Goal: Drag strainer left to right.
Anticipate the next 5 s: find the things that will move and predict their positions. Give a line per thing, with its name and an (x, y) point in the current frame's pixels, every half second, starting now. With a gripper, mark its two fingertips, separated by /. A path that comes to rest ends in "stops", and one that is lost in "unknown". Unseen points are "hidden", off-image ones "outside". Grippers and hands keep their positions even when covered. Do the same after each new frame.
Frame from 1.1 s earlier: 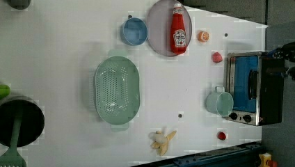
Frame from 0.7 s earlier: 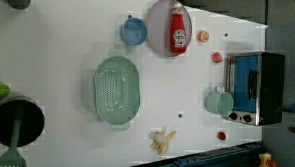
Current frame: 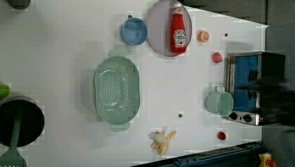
green oval strainer: (117, 90) (117, 90) (117, 91) (119, 92) (126, 89) (133, 86) (146, 83) (163, 81) (179, 84) (191, 88) (198, 87)
black two-finger gripper: (236, 87)/(243, 112) (151, 93)/(165, 117) (123, 89)/(131, 112) (120, 90)/(125, 112) (127, 84)/(130, 105) (134, 78)/(136, 99) (147, 74)/(147, 95) (163, 73)/(163, 92) (177, 76)/(176, 95) (190, 79)/(189, 97) (199, 78)/(200, 95)

